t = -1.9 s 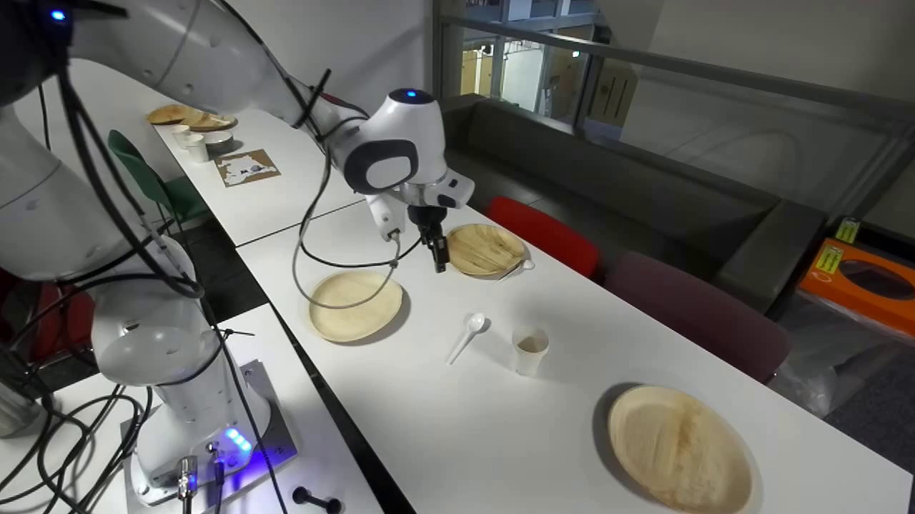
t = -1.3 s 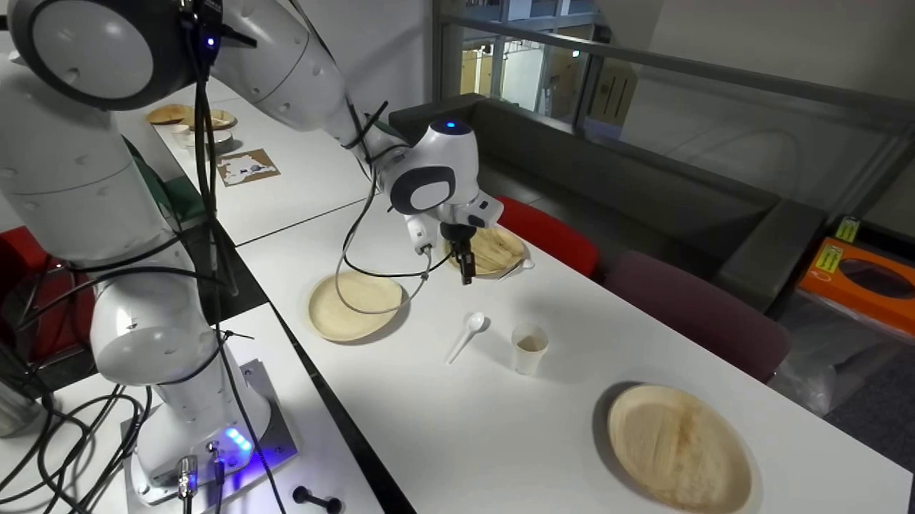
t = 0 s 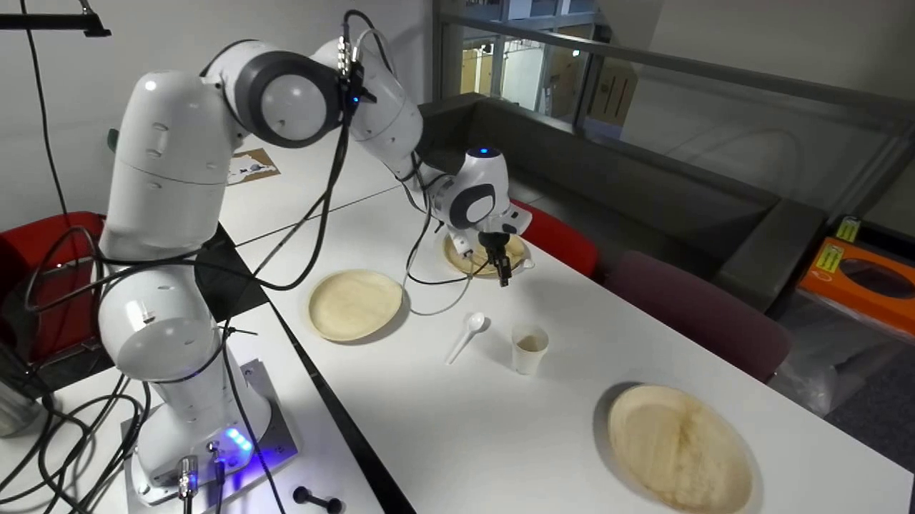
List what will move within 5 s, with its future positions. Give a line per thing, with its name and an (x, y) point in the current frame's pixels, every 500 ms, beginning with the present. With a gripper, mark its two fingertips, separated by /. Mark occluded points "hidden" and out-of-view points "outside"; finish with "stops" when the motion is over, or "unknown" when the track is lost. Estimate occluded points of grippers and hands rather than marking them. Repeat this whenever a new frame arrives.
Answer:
gripper: (504, 285)/(493, 264) (534, 293)/(518, 278) (526, 287)/(510, 271) (513, 283)/(498, 265) (514, 286)/(505, 274) (508, 287)/(505, 283) (510, 290)/(499, 276) (508, 288)/(497, 273) (498, 281)/(495, 277) (498, 278)/(498, 278) (487, 279)/(486, 278)

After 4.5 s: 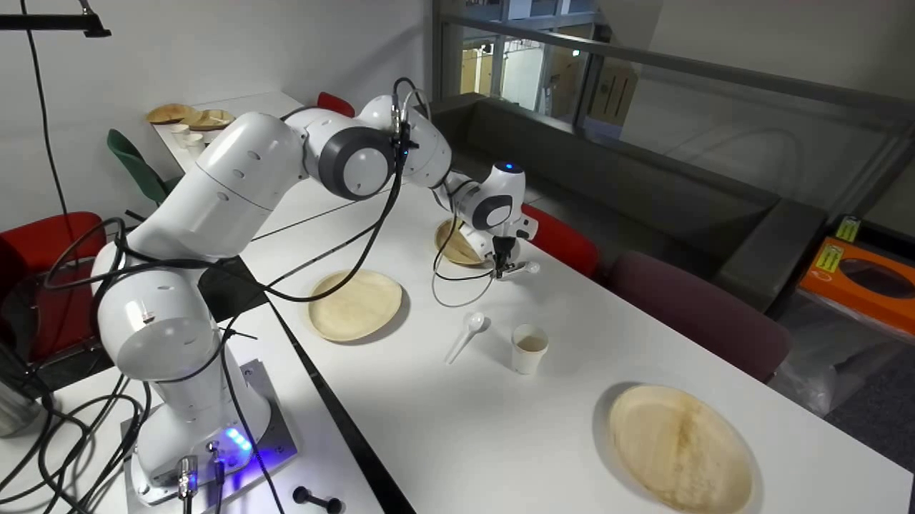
white plastic spoon: (520, 271) (505, 267) (476, 258) (457, 276) (466, 273) (477, 255) (469, 262) (462, 271) (457, 276) (452, 276) (448, 278)
gripper: (498, 278)/(498, 278) (484, 278)/(484, 277) (454, 254)/(454, 254) (433, 262)/(433, 262) (444, 254)/(444, 254) (458, 235)/(458, 234) (449, 238)/(449, 238) (435, 248)/(435, 248) (430, 251)/(430, 251) (444, 262)/(444, 262) (441, 245)/(441, 245)

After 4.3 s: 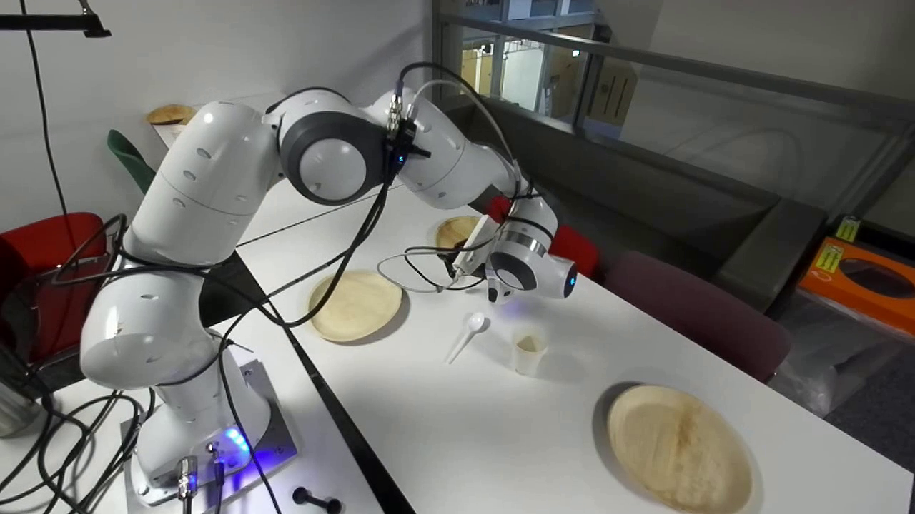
gripper: (438, 256)/(438, 255) (447, 257)/(447, 257) (425, 241)/(425, 241) (415, 245)/(422, 239) (435, 249)/(453, 229) (476, 226)/(492, 197) (467, 238)/(470, 211) (457, 244)/(451, 220) (463, 248)/(455, 224) (467, 251)/(447, 234) (468, 252)/(440, 242)

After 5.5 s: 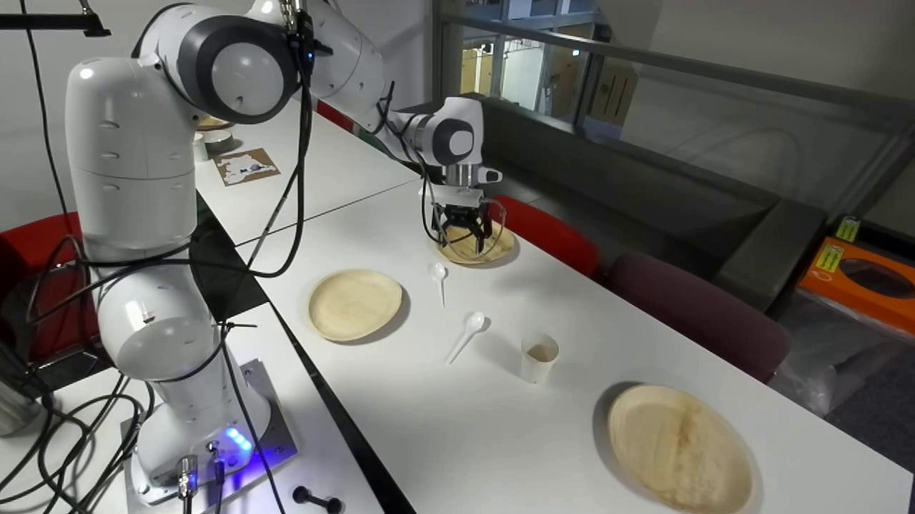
gripper: (478, 254)/(446, 248) (477, 257)/(444, 253) (469, 276)/(436, 273) (464, 279)/(433, 276) (455, 280)/(424, 278) (456, 286)/(426, 284) (454, 289)/(431, 288) (447, 289)/(442, 289) (447, 286)/(447, 286) (451, 287)/(450, 287) (458, 288)/(458, 288)

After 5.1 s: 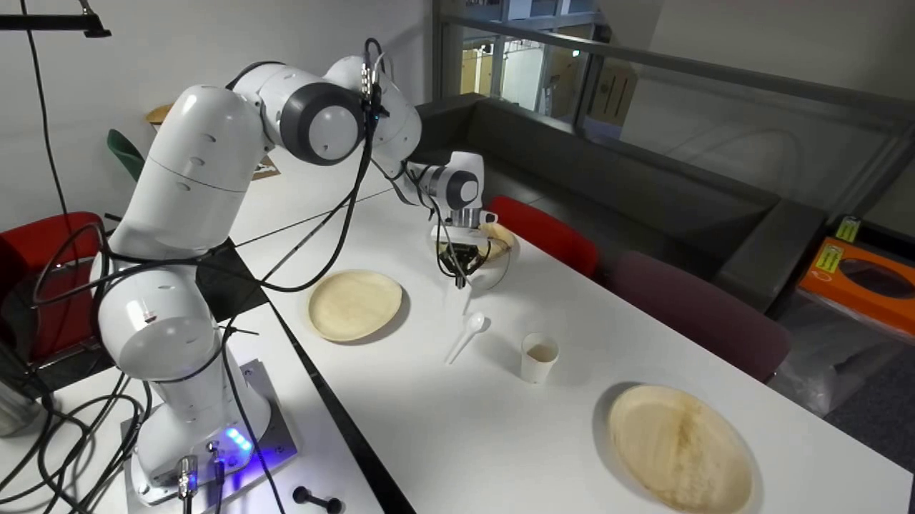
white plastic spoon: (460, 286) (462, 292) (456, 311) (455, 323) (464, 320) (472, 316) (473, 317) (465, 323) (462, 325) stops
gripper: (461, 288)/(461, 288) (463, 292)/(463, 292) (462, 311)/(462, 311) (448, 324)/(447, 325) (471, 300)/(471, 300) (479, 309)/(479, 309) (480, 318)/(479, 319) (469, 320)/(468, 321) (467, 324)/(466, 324) (462, 326)/(462, 327) (454, 329)/(454, 330)

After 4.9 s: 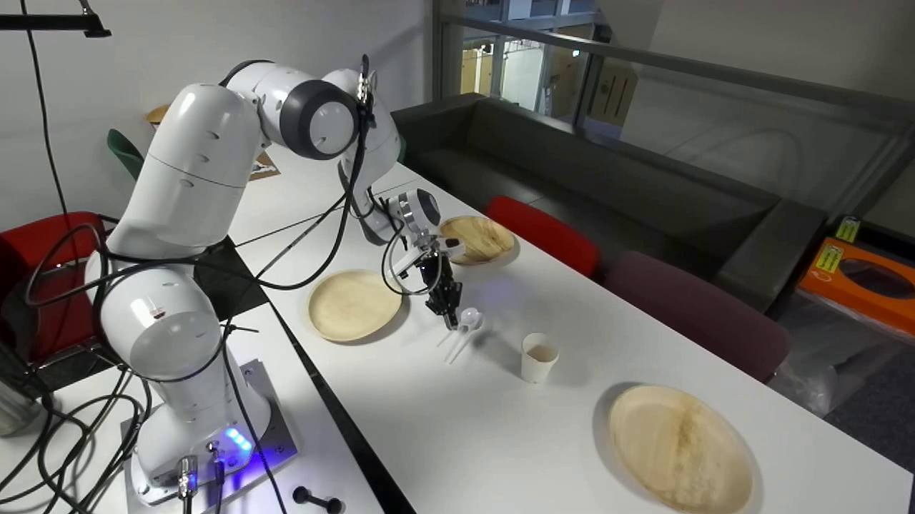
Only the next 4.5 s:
gripper: (455, 329)/(454, 329) (457, 337)/(457, 337) (462, 336)/(462, 336) (466, 332)/(465, 332) (467, 330)/(466, 330) (466, 331)/(466, 332) (464, 336)/(464, 336) (464, 334)/(464, 334) (470, 328)/(458, 334) (474, 320)/(451, 333)

